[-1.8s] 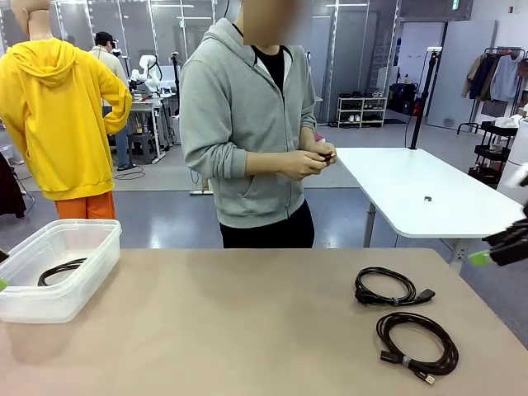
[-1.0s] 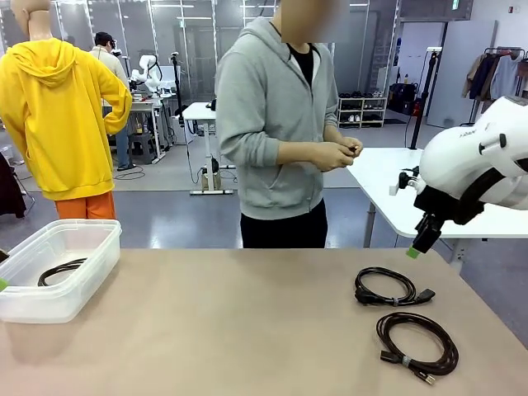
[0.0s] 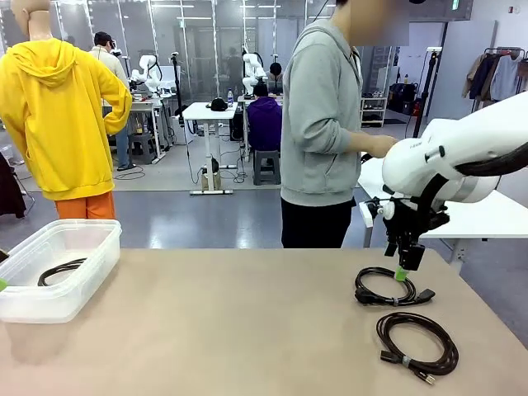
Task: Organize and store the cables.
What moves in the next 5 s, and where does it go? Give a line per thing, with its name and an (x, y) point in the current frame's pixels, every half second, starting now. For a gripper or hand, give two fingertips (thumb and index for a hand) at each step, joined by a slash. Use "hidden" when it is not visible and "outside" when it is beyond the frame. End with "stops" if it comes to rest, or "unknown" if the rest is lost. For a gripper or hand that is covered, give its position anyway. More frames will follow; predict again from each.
coiled black power cable: (390, 288) (390, 288) (390, 288) (390, 288) (390, 288) (390, 284) (388, 278) (387, 261) (387, 253) (388, 246) (326, 223)
small coiled black USB cable: (378, 153) (380, 158) (382, 162) (385, 161) (389, 157) (381, 148) (366, 137) (342, 138) (313, 154) (289, 166) (299, 155)
hand on the left: (398, 144)/(398, 153) (403, 155)/(403, 163) (407, 165)/(407, 174) (407, 172)/(408, 180) (402, 177)/(404, 185) (393, 166)/(395, 173) (382, 145)/(384, 152) (360, 132)/(361, 140) (324, 139)/(321, 147) (295, 143)/(290, 151) (304, 139)/(301, 148)
hand on the right: (391, 142)/(396, 148) outside outside outside (383, 151)/(396, 151) (377, 145)/(389, 146) (368, 134)/(377, 138) (349, 129)/(355, 136) (321, 140)/(323, 150) (298, 148)/(297, 160) (312, 142)/(310, 153)
robot's right gripper: (391, 256)/(400, 278) (392, 270)/(400, 291) (394, 277)/(400, 298) (395, 283)/(401, 304) (394, 292)/(398, 307) (395, 297)/(397, 306) (395, 298)/(396, 303) (391, 262)/(391, 267) (390, 252)/(391, 256) (391, 253)/(392, 258) (336, 227)/(337, 232)

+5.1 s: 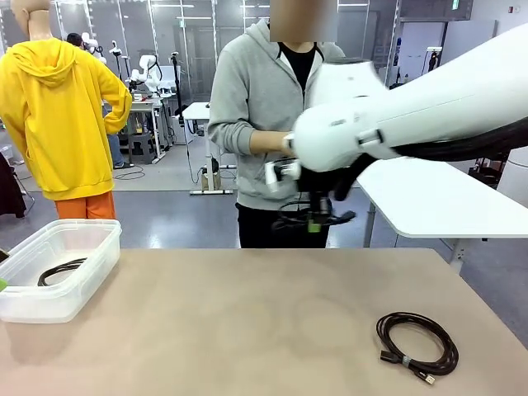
coiled black power cable: (310, 217) (260, 253) (238, 283) (228, 300) stops
small coiled black USB cable: (302, 152) (315, 149) (321, 148) (324, 148) (321, 148) (320, 149) (320, 153) (322, 153) stops
hand on the left: (306, 138)/(304, 147) (323, 136)/(321, 143) (329, 135)/(329, 142) (330, 135)/(332, 143) (329, 138)/(330, 145) (328, 141)/(328, 148) (330, 146)/(329, 153) (331, 147)/(332, 155) (332, 147)/(335, 156) stops
hand on the right: (315, 140)/(314, 151) (329, 136)/(329, 145) (333, 135)/(334, 143) (332, 134)/(334, 142) (330, 136)/(333, 144) (331, 140)/(332, 149) (331, 145)/(331, 153) (336, 148)/(335, 155) stops
robot's left gripper: (1, 290)/(5, 261) (1, 290)/(5, 261) (1, 290)/(5, 261) (1, 290)/(5, 261) (1, 290)/(5, 261) (1, 290)/(4, 261) (1, 290)/(4, 261) (1, 290)/(4, 261) (1, 289)/(4, 261) (7, 288)/(11, 258) (133, 275)/(138, 241)
robot's right gripper: (318, 225)/(319, 230) (259, 257)/(259, 262) (240, 289)/(240, 294) (227, 305)/(225, 321) (229, 279)/(225, 301) (282, 240)/(282, 262) (364, 237)/(364, 263) (458, 253)/(455, 271) (492, 261)/(480, 275) (486, 263)/(476, 276) (486, 263)/(475, 276)

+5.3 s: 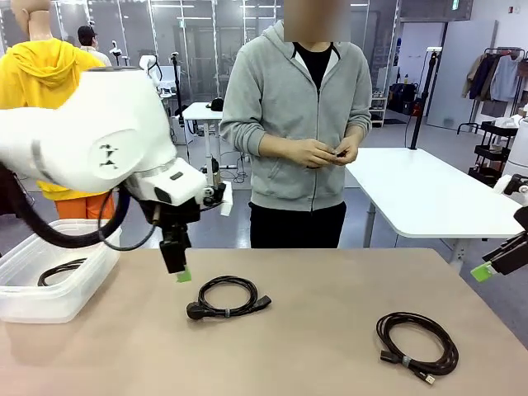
coiled black power cable: (228, 299) (228, 299) (228, 299) (228, 299) (228, 299) (228, 299) (228, 299) (228, 299) (228, 299) (221, 290) (213, 277)
small coiled black USB cable: (325, 155) (324, 155) (323, 155) (323, 155) (325, 157) (326, 159) (329, 157) (335, 155) (343, 154) (349, 161) (355, 170)
hand on the left: (334, 150)/(337, 158) (333, 150)/(335, 158) (333, 150)/(332, 158) (332, 150)/(332, 158) (335, 153)/(333, 160) (334, 154)/(334, 162) (337, 153)/(337, 161) (340, 151)/(341, 159) (346, 149)/(345, 157) (350, 155)/(349, 165) (354, 164)/(351, 174)
hand on the right: (337, 151)/(336, 159) (336, 151)/(334, 159) (336, 152)/(333, 160) (335, 151)/(333, 160) (337, 153)/(335, 161) (336, 154)/(334, 164) (338, 152)/(338, 162) (343, 151)/(342, 161) (348, 148)/(347, 157) (354, 157)/(354, 165) (360, 168)/(362, 176)
robot's left gripper: (184, 277)/(187, 246) (209, 275)/(211, 246) (225, 285)/(224, 262) (225, 285)/(225, 261) (231, 296)/(229, 273) (226, 311)/(224, 289) (222, 318)/(222, 297) (227, 321)/(227, 306) (228, 318)/(228, 311) (229, 314)/(229, 309) (214, 288)/(215, 282)

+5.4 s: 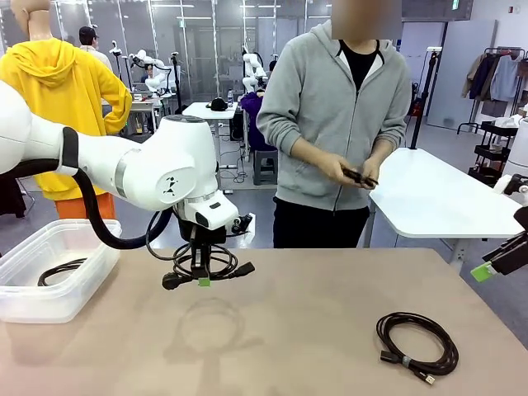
coiled black power cable: (206, 267) (205, 267) (184, 251) (116, 238) (53, 235) (43, 242) (49, 255) (50, 264) (50, 272) stops
small coiled black USB cable: (359, 177) (351, 207) (310, 269) (300, 298) stops
hand on the left: (356, 171)/(353, 182) (338, 199)/(333, 209) (297, 251)/(287, 258) (288, 266)/(278, 276) (277, 236)/(272, 244) (239, 248)/(232, 256) (263, 243)/(257, 247) (244, 240)/(240, 245) (226, 237)/(223, 243) (190, 236)/(186, 243) (206, 240)/(202, 247)
hand on the right: (364, 177)/(368, 186) (357, 195)/(362, 202) (337, 220)/(340, 228) (334, 216)/(337, 223) (339, 222)/(342, 229) (344, 226)/(346, 233) (344, 230)/(344, 238) (325, 232)/(326, 239) (306, 233)/(307, 241) (281, 236)/(284, 242) (289, 238)/(291, 245)
robot's left gripper: (206, 282)/(207, 276) (206, 285)/(207, 279) (186, 266)/(188, 260) (107, 254)/(112, 247) (37, 256)/(42, 248) (27, 256)/(33, 249) (38, 273)/(46, 264) (36, 273)/(51, 253) (30, 270)/(49, 243) stops

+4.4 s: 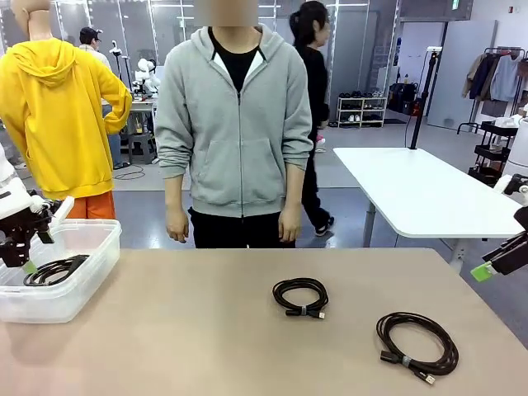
hand on the left: (186, 235)/(183, 243) (203, 240)/(199, 247) (217, 239)/(214, 247) (226, 242)/(222, 248) (215, 242)/(211, 249) (203, 242)/(199, 249) (197, 243)/(193, 250) stops
hand on the right: (280, 235)/(283, 242) (285, 238)/(287, 244) (304, 240)/(306, 247) (312, 242)/(315, 248) (300, 241)/(303, 248) (290, 243)/(293, 249) (285, 243)/(289, 250) (283, 243)/(287, 250) (284, 243)/(288, 250) (285, 243)/(289, 250) outside
robot's left gripper: (32, 272)/(50, 244) (32, 272)/(50, 245) (32, 272)/(50, 245) (32, 272)/(50, 245) (24, 263)/(42, 236) (25, 263)/(34, 236) (35, 269)/(40, 240) stops
robot's right gripper: (486, 263)/(475, 276) (486, 263)/(475, 276) (486, 263)/(475, 276) (486, 263)/(475, 276) (486, 263)/(475, 276) (485, 263)/(475, 276) (465, 235)/(459, 255) (379, 229)/(381, 254) (323, 258)/(328, 287) (315, 282)/(319, 310) (308, 291)/(309, 319)

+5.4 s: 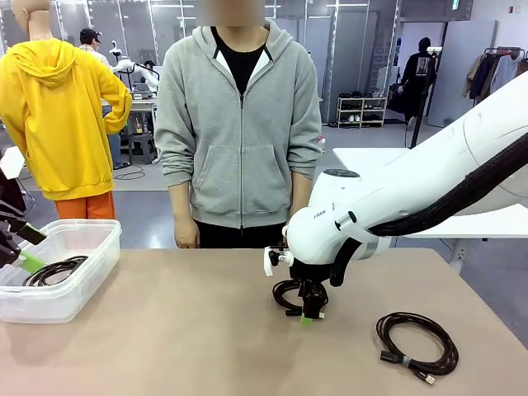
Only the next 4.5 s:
small coiled black USB cable: (300, 299) (301, 300) (302, 300) (302, 299) (294, 275) (278, 260) (229, 278) (215, 304) (214, 314) (214, 315)
robot's left gripper: (38, 268)/(43, 241) (38, 268)/(43, 241) (38, 268)/(43, 241) (38, 268)/(43, 241) (38, 268)/(43, 241) (38, 268)/(43, 241) (38, 268)/(43, 241) (38, 268)/(43, 241) (38, 268)/(43, 241) (52, 267)/(60, 240)
robot's right gripper: (303, 304)/(304, 323) (305, 311)/(305, 321) (305, 311)/(305, 316) (305, 311)/(305, 316) (301, 295)/(301, 299) (287, 270)/(288, 275) (232, 285)/(232, 290) (216, 314)/(216, 319) (216, 312)/(215, 334) (232, 280)/(227, 306)

